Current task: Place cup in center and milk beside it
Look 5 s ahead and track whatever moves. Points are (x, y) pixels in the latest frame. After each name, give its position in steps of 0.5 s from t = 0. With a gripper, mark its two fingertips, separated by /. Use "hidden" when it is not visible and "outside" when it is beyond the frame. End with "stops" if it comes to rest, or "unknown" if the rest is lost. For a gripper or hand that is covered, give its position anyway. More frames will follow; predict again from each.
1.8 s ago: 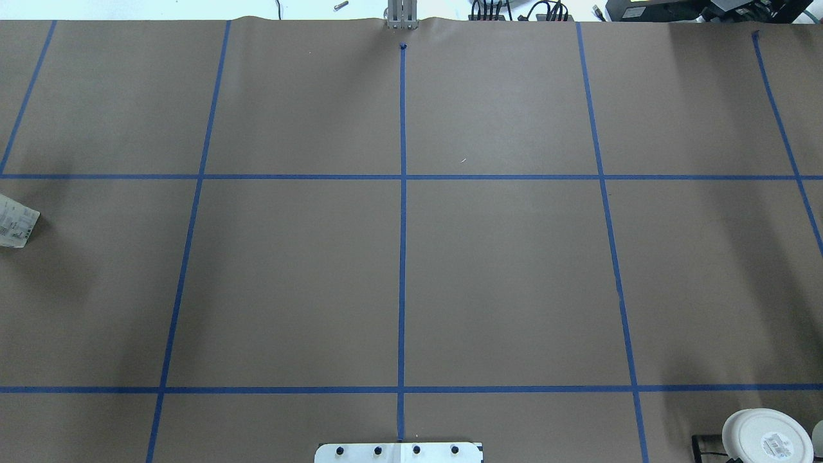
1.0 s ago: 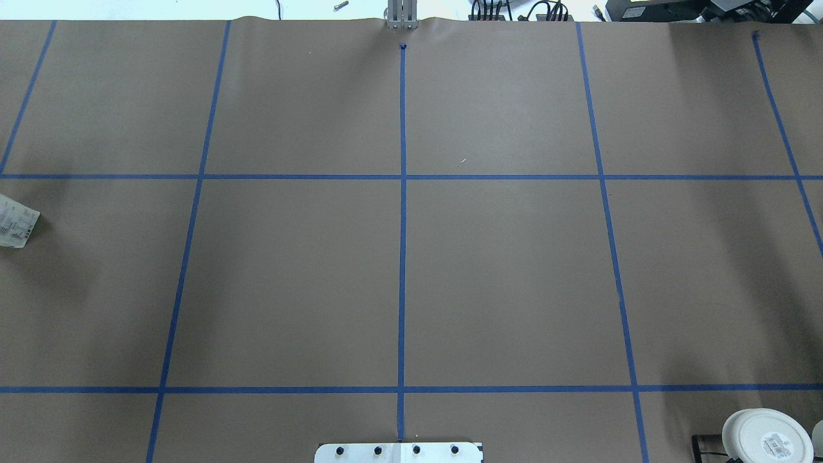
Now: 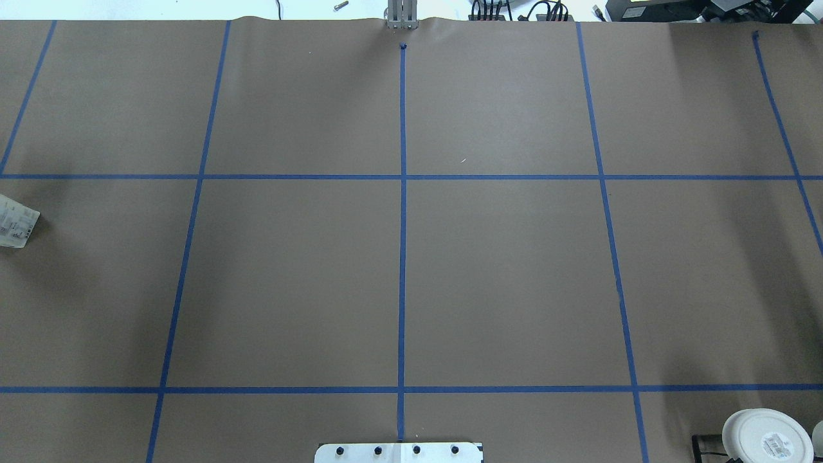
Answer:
white mug: hidden hidden hidden hidden (793, 150) (666, 102) (517, 147) hidden hidden hidden (399, 244)
right gripper: outside outside outside outside (794, 152)/(802, 142) (657, 98)/(667, 88) (499, 139)/(511, 132) (404, 189)/(415, 184) (358, 224)/(368, 221) (359, 237)/(371, 234) (366, 239)/(384, 238)

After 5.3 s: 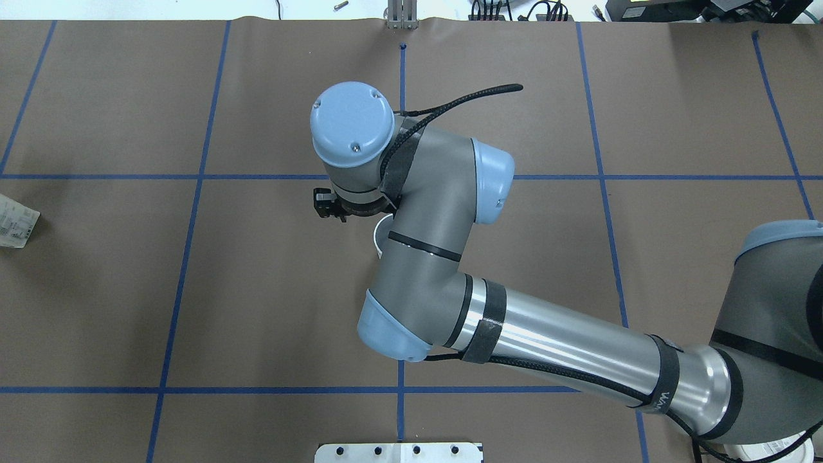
blue and white milk carton: (10, 220) (10, 220) (10, 220) (10, 220) (10, 220) (10, 220) (10, 220) (11, 219) (17, 207) (73, 186) (215, 198)
right gripper: (359, 219)/(378, 217) (462, 105)/(480, 98) outside outside outside outside outside outside outside outside outside

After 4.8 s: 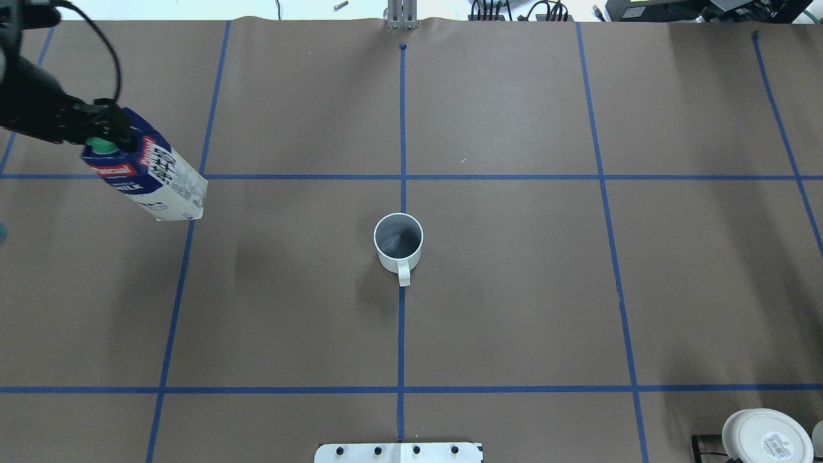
blue and white milk carton: (148, 170) (269, 219) (317, 232) (347, 239) stops
left gripper: (126, 143)/(122, 123) (259, 191)/(257, 176) (311, 207)/(310, 194) (340, 217)/(338, 200) (320, 187)/(318, 168) outside outside outside outside outside outside

